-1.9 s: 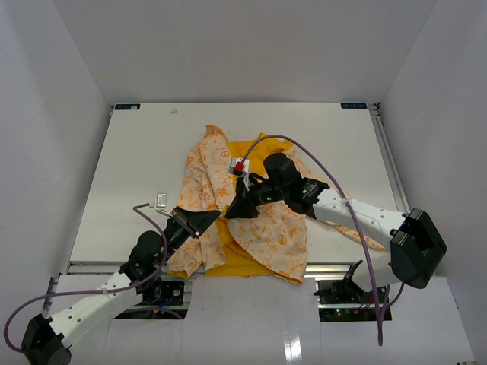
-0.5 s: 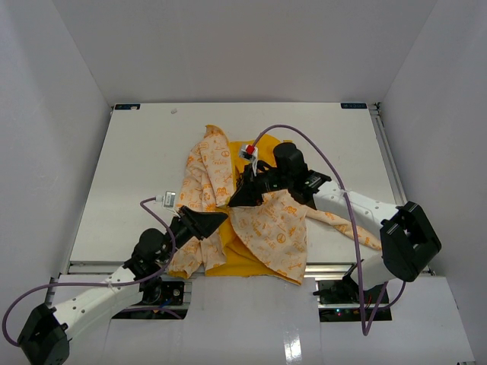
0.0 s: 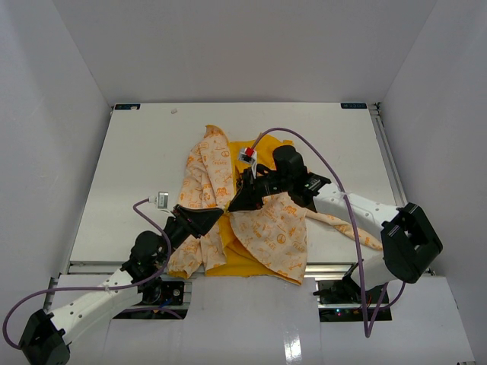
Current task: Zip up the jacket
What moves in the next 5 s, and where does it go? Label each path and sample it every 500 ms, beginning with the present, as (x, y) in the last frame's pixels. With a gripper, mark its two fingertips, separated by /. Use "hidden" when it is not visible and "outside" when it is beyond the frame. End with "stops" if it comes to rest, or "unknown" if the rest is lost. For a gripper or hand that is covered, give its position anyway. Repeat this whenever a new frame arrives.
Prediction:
orange patterned jacket with yellow zipper: (250, 214) (250, 214) (250, 214) (250, 214) (251, 213) (252, 213) (255, 212) (256, 210) (260, 209) (245, 206) (242, 206)
robot's left gripper: (219, 208)/(222, 209) (220, 210)/(223, 210) (223, 208)/(223, 208) (220, 211)/(220, 211) (220, 213)/(220, 213) (218, 221)/(218, 221) (213, 228)/(213, 228) (206, 226)/(206, 226) (192, 212)/(192, 212) (165, 193)/(165, 193) (163, 195)/(173, 189)
robot's right gripper: (228, 208)/(228, 208) (228, 208)/(228, 208) (227, 209)/(227, 208) (226, 208)/(226, 208) (228, 206)/(228, 206) (233, 201)/(233, 201) (232, 197)/(232, 196) (246, 160)/(246, 160) (262, 139)/(262, 140) (296, 118)/(296, 118) (270, 134)/(272, 134)

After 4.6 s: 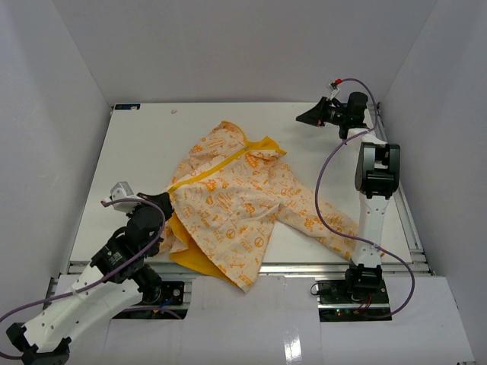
robot's left gripper: (164, 193)/(164, 193) (164, 193)/(174, 187) (212, 160)/(228, 162) (224, 171)/(236, 175) (225, 170)/(235, 174) (223, 170)/(234, 174) (221, 170)/(231, 173) (220, 166)/(232, 171) (223, 162)/(236, 169) (238, 164)/(238, 164) (234, 168)/(234, 168)
robot's right gripper: (295, 119)/(295, 119) (269, 134)/(271, 135) (254, 134)/(257, 132) (246, 145)/(248, 144) (244, 150)/(246, 149) (242, 152)/(243, 152) (243, 155)/(244, 155) (245, 158)/(245, 158) (245, 157)/(245, 157) (244, 156)/(244, 156) (251, 152)/(250, 153)

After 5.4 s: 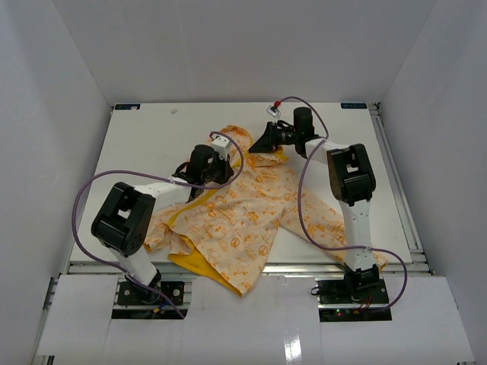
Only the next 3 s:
orange patterned jacket with yellow zipper: (244, 211) (243, 211) (240, 205) (239, 196) (240, 192) stops
robot's left gripper: (231, 171)/(231, 171) (222, 172)/(222, 172) (220, 164)/(220, 164) (218, 155)/(218, 155) (208, 153)/(220, 154) (205, 138)/(226, 139) (209, 177)/(225, 185)
robot's right gripper: (250, 150)/(250, 150) (263, 136)/(264, 136) (276, 123)/(276, 124) (279, 118)/(279, 118) (306, 114)/(313, 119) (278, 125)/(293, 126) (269, 183)/(291, 179)

